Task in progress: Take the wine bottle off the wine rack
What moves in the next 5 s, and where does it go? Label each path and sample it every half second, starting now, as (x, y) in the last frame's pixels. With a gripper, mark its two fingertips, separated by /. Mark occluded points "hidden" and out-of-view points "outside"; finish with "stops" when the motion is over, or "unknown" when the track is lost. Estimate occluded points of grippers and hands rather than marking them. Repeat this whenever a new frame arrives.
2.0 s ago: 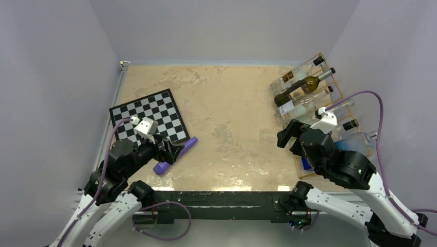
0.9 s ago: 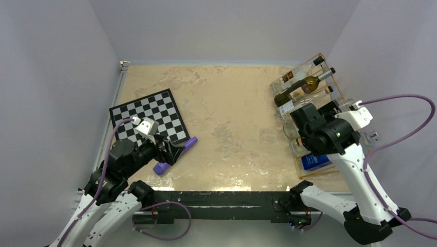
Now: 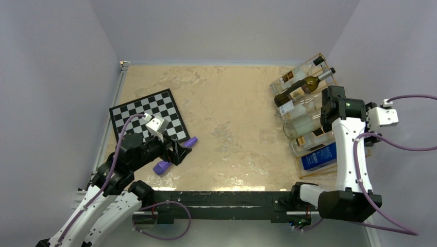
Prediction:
blue square glass bottle: (336, 150) (336, 150) (336, 150) (336, 150) (336, 150) (335, 150) (335, 149) (333, 147) (331, 146) (327, 146) (319, 145)
robot's right gripper: (370, 126)/(374, 145) (374, 128)/(375, 144) (374, 127)/(375, 143) (378, 130)/(378, 144) (378, 130)/(378, 143) (377, 133)/(377, 141) (374, 135)/(374, 143) (365, 130)/(366, 140) (352, 126)/(357, 135) (339, 128)/(347, 134) (335, 129)/(345, 133)

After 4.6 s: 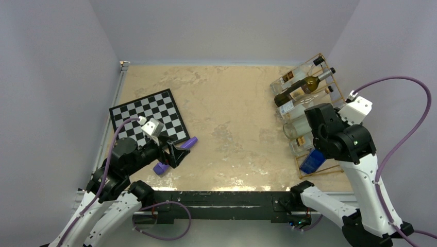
blue square glass bottle: (325, 146) (316, 145) (307, 143) (275, 139) (240, 134) (230, 134) (229, 135) (229, 135) (229, 135) (226, 132) (206, 99)
robot's left gripper: (173, 138)/(189, 149) (173, 138)/(189, 149) (173, 138)/(189, 149) (173, 138)/(188, 148) (170, 137)/(187, 147) (170, 138)/(187, 148) (172, 136)/(188, 147) (197, 118)/(212, 132) (222, 116)/(237, 130) (223, 115)/(235, 124) (197, 84)/(211, 90)
robot's right gripper: (334, 128)/(343, 134) (334, 128)/(344, 131) (320, 126)/(331, 127) (281, 121)/(290, 119) (235, 113)/(243, 110) (229, 112)/(237, 109) (228, 108)/(250, 101) (261, 123)/(281, 112) (273, 129)/(293, 117) (269, 134)/(289, 123) (268, 136)/(287, 124)

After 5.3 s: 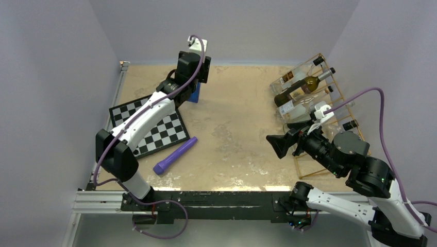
robot's left gripper: (187, 66)/(202, 69) (182, 61)/(196, 62) (184, 63)/(197, 64) (177, 49)/(198, 51) (154, 65)/(178, 70) (167, 130)/(184, 139) (169, 132)/(185, 143) (169, 132)/(184, 143) (169, 132)/(185, 140) stops
robot's right gripper: (266, 136)/(285, 124) (255, 133)/(275, 122) (256, 132)/(276, 120) (261, 131)/(283, 122) (270, 119)/(294, 119) (305, 113)/(323, 124) (334, 120)/(347, 136) (339, 115)/(350, 130) (341, 118)/(351, 132) (343, 123)/(349, 132) (345, 122)/(349, 128)

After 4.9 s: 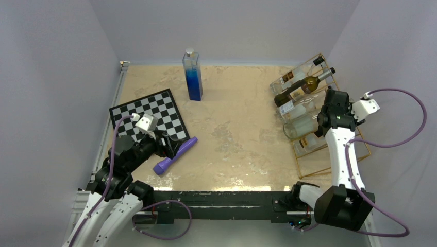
clear liquor bottle with black and gold label: (321, 137) (313, 134) (302, 129) (260, 112) (224, 94) (221, 90) (218, 86) (216, 83) stops
robot's right gripper: (346, 123)/(349, 129) (333, 120)/(338, 125) (310, 114)/(317, 117) (272, 101)/(279, 100) (225, 80)/(231, 78) (212, 69)/(217, 66) (210, 67)/(219, 64) (217, 53)/(236, 49) (270, 81)/(295, 85) (316, 95)/(330, 107) (324, 100)/(335, 111)

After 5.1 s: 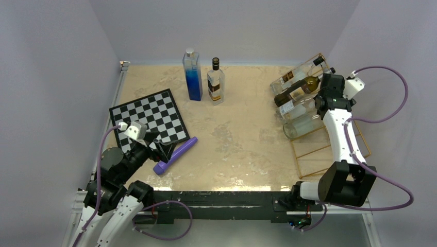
clear empty wine bottle: (313, 120) (313, 120) (313, 120) (312, 120) (311, 119) (306, 120) (297, 122) (290, 126) (267, 98) (247, 83) (242, 80)
robot's right gripper: (325, 101)/(336, 112) (331, 104)/(341, 114) (332, 107)/(338, 114) (332, 104)/(337, 111) (330, 105)/(336, 111) (323, 105)/(330, 111) (309, 105)/(317, 109) (295, 99)/(304, 101) (272, 76)/(280, 76) (248, 61)/(256, 60) (239, 62)/(249, 61)

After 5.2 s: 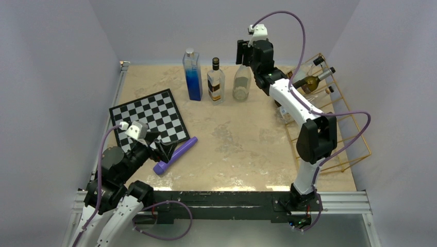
clear bottle with white label: (302, 105) (302, 105) (302, 105) (302, 105) (302, 105) (302, 105) (302, 105) (301, 105) (298, 107) (293, 108) (287, 109)
robot's right gripper: (238, 52)/(252, 51) (256, 50)/(279, 52) (293, 76)/(312, 88) (312, 84)/(326, 98) (316, 87)/(327, 101) (318, 91)/(326, 102) (319, 93)/(323, 98) (318, 93)/(323, 99) (315, 92)/(320, 98) (304, 92)/(310, 97) (292, 95)/(299, 98)

